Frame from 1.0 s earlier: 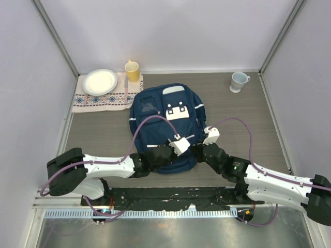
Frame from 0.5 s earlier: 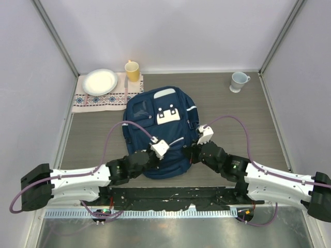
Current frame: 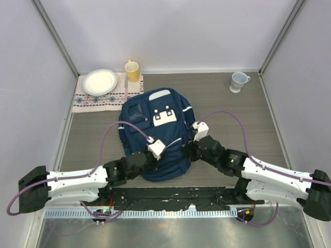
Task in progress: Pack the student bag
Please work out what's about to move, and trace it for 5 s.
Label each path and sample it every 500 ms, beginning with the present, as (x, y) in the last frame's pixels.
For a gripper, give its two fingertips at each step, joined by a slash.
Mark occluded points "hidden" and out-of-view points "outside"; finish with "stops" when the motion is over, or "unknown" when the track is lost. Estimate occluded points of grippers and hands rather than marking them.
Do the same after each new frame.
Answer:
navy blue backpack: (157, 134) (157, 132) (158, 134) (158, 134) (158, 133) (158, 133) (160, 136) (159, 136) (166, 140) stops
robot's left gripper: (164, 152)/(164, 152) (168, 149)/(168, 149) (168, 151)/(168, 152) (169, 151)/(169, 151) (169, 150)/(170, 150) (169, 149)/(169, 150) (173, 154)/(173, 155) (173, 157)/(174, 157) (180, 161)/(180, 161) (174, 150)/(184, 165) (143, 128)/(161, 133)
robot's right gripper: (184, 148)/(184, 148) (188, 143)/(188, 143) (189, 148)/(189, 148) (190, 148)/(191, 148) (192, 140)/(193, 140) (190, 133)/(190, 133) (193, 138)/(194, 138) (193, 138)/(193, 137) (202, 135)/(210, 133) (209, 128)/(225, 129) (205, 123)/(221, 126)

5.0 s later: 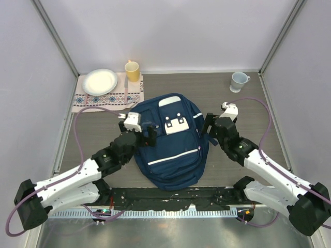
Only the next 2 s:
navy blue backpack: (169, 141) (169, 141) (179, 136) stops
robot's left gripper: (139, 128)/(157, 131) (131, 139)/(148, 136) (145, 122)/(161, 121) (120, 127)/(138, 121) (109, 129)/(127, 122)
robot's right gripper: (203, 124)/(219, 126) (192, 129)/(207, 130) (198, 128)/(212, 130) (229, 119)/(242, 129) (234, 119)/(248, 129)

